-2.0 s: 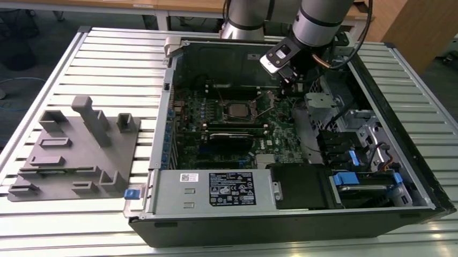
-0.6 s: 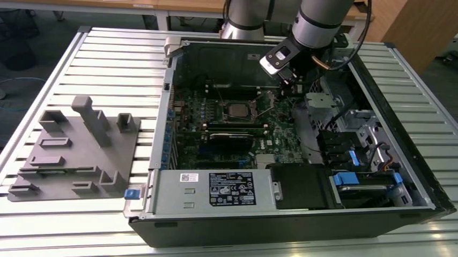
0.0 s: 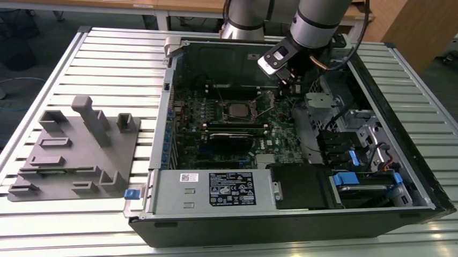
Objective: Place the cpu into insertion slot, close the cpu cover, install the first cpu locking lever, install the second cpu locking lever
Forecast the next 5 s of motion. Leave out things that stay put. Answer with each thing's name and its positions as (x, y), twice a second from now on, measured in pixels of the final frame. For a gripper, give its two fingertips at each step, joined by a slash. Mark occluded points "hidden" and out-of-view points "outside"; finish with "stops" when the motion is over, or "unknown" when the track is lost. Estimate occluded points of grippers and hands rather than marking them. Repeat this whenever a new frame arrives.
metal CPU socket cover: (264, 104) (263, 102) (261, 102) (259, 101) (256, 100) (253, 99) (248, 102) (239, 110) stops
gripper: (279, 102)/(279, 102) (277, 102)/(276, 102) (274, 102)/(274, 102) (270, 102)/(270, 102) (267, 102)/(266, 102) (263, 102)/(263, 102) (259, 102)/(259, 102) (255, 102)/(255, 102) stops

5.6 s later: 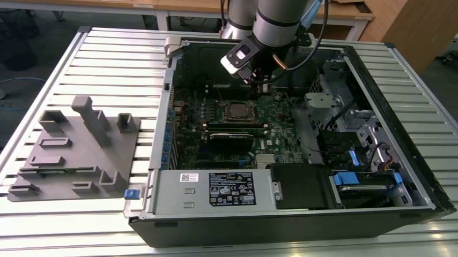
gripper: (253, 102)/(253, 102) (253, 102)/(253, 102) (249, 103)/(249, 103) (247, 104)/(247, 104) (247, 104)/(247, 104) (247, 104)/(247, 104) (246, 106)/(246, 105) (243, 107)/(243, 107) stops

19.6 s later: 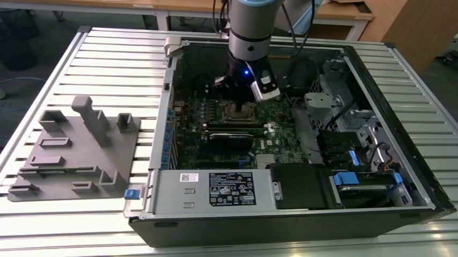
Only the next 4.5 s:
gripper: (239, 113)/(239, 113) (236, 113)/(236, 113) (236, 113)/(236, 113) (234, 113)/(234, 113) (231, 114)/(230, 114) stops

